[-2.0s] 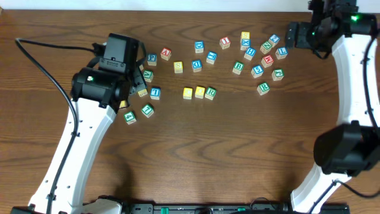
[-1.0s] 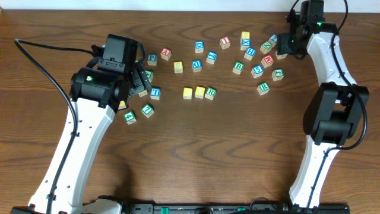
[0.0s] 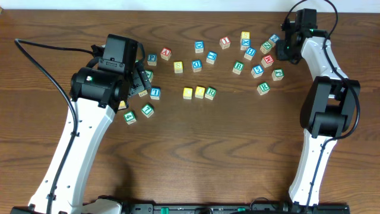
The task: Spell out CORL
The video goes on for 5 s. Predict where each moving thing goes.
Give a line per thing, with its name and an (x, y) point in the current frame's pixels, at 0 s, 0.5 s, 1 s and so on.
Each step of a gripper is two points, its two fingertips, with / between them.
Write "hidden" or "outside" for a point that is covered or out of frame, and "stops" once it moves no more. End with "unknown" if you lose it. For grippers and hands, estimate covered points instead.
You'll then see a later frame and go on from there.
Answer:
blue L block: hidden hidden (281, 49) (252, 68) (233, 82) hidden hidden hidden hidden hidden (227, 89)
robot's left gripper: (106, 87)/(137, 78) (106, 87)/(137, 78) (106, 87)/(137, 78) (106, 87)/(137, 78) (106, 86)/(137, 78) (106, 84)/(137, 75) (106, 84)/(137, 75) (108, 85)/(138, 76) (108, 85)/(138, 76) (108, 84)/(138, 76) (117, 81)/(135, 76)
robot's right gripper: (281, 53)/(285, 53) (280, 56)/(285, 56) (286, 41)/(292, 41) (246, 72)/(251, 72) (232, 83)/(237, 82) (226, 92)/(230, 91) (224, 91)/(229, 90) (224, 89)/(230, 89) (224, 92)/(231, 91) (222, 89)/(233, 89) (219, 83)/(228, 84)

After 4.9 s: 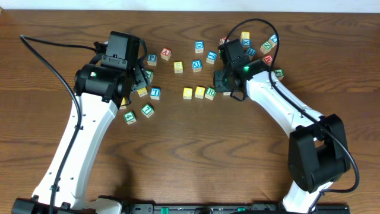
robot's left gripper: (111, 82)/(136, 75) (148, 83)/(149, 83) (160, 87)/(161, 87) (162, 87)/(163, 87) (168, 84)/(169, 84) (173, 89)/(174, 89) (179, 96)/(180, 96) (183, 96)/(184, 96) (187, 97)/(188, 97) stops
robot's right gripper: (218, 83)/(227, 83) (231, 83)/(239, 85) (234, 89)/(239, 90) (233, 89)/(239, 90) (237, 87)/(244, 89) (237, 87)/(244, 89) (237, 87)/(244, 89) (237, 87)/(244, 89) (236, 88)/(243, 90) (231, 88)/(239, 89) (228, 87)/(236, 88)

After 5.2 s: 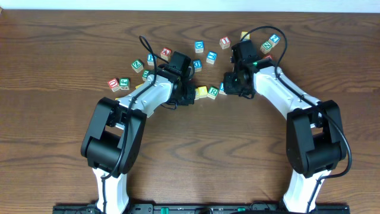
robot's right gripper: (226, 88)/(234, 89) (223, 93)/(223, 93) (220, 85)/(221, 85) (213, 79)/(213, 79) (214, 82)/(214, 82) (215, 86)/(215, 86) (221, 88)/(222, 88) (223, 96)/(224, 96) (219, 95)/(220, 95) (214, 90)/(216, 90) (219, 83)/(222, 83)

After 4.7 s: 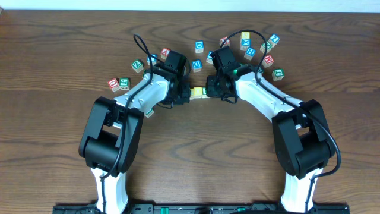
yellow C block: (189, 93) (191, 93) (193, 94) (195, 94) (195, 94) (196, 94) (197, 95) (199, 94) (200, 93) stops
yellow O block: (198, 93) (199, 92) (201, 92) (202, 92) (202, 92) (204, 92) (205, 92) (206, 91) stops
green R block: (207, 92) (208, 92) (210, 91) (211, 91) (211, 91) (212, 90) (214, 89) (215, 89) stops
robot's left gripper: (180, 98)/(181, 98) (180, 98)/(181, 98) (188, 98)/(188, 98) (188, 98)/(189, 98) (188, 98)/(189, 98) (188, 98)/(189, 98) (191, 99)/(192, 100) (192, 96)/(193, 96) (192, 92)/(193, 92) stops
robot's right gripper: (212, 91)/(214, 91) (229, 81)/(232, 82) (239, 85)/(242, 86) (243, 86)/(246, 86) (237, 88)/(240, 88) (229, 87)/(232, 88) (229, 84)/(232, 85) (236, 82)/(238, 83) (240, 88)/(243, 89) (236, 86)/(239, 87) (234, 87)/(237, 88)

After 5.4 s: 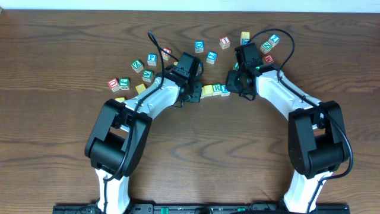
robot's left gripper: (191, 93)/(192, 93) (190, 93)/(191, 93) (179, 83)/(180, 83) (178, 79)/(179, 79) (179, 77)/(180, 77) (180, 72)/(181, 72) (190, 64)/(191, 64) (159, 67)/(160, 67) (161, 75)/(162, 74) (166, 80)/(167, 80) (167, 81)/(167, 80)
robot's right gripper: (232, 85)/(235, 86) (231, 84)/(235, 85) (234, 79)/(240, 80) (233, 78)/(239, 79) (232, 75)/(238, 76) (231, 71)/(238, 72) (227, 67)/(234, 68) (223, 65)/(229, 65) (221, 64)/(226, 65) (226, 77)/(231, 78) (228, 83)/(232, 83)

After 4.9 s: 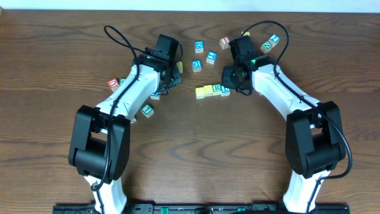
robot's left gripper: (167, 81)/(167, 80) (167, 81)/(167, 80) (167, 81)/(167, 80) (167, 81)/(168, 81) (167, 81)/(168, 81) (167, 81)/(168, 81) (167, 81)/(168, 81) (174, 81)/(175, 81) (176, 82)/(177, 82) (185, 88)/(186, 88) (190, 89)/(191, 89)
robot's right gripper: (228, 81)/(232, 82) (228, 87)/(232, 87) (221, 96)/(225, 97) (224, 96)/(224, 96) (225, 98)/(225, 98) (226, 94)/(226, 94) (226, 92)/(226, 92) (236, 82)/(236, 82) (233, 86)/(233, 86) stops

